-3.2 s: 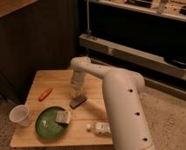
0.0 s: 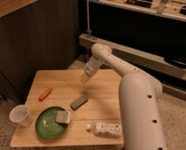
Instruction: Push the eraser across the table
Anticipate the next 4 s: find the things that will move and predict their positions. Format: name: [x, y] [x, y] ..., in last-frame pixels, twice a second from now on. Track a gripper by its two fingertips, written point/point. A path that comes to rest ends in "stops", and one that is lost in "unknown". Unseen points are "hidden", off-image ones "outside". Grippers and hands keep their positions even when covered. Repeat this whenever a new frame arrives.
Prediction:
robot's right gripper: [84, 84]/[83, 85] [85, 82]/[84, 83] [85, 81]/[85, 81] [83, 88]/[82, 88] [82, 92]/[82, 92] [89, 92]/[88, 92] [90, 96]/[90, 96] [89, 97]/[89, 98] [86, 98]/[85, 98]

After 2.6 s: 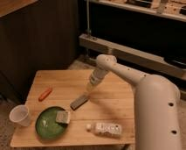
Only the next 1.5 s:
robot's right gripper: [89, 92]/[88, 93] [90, 96]/[90, 97] [88, 97]/[88, 98] [85, 98]/[84, 99]

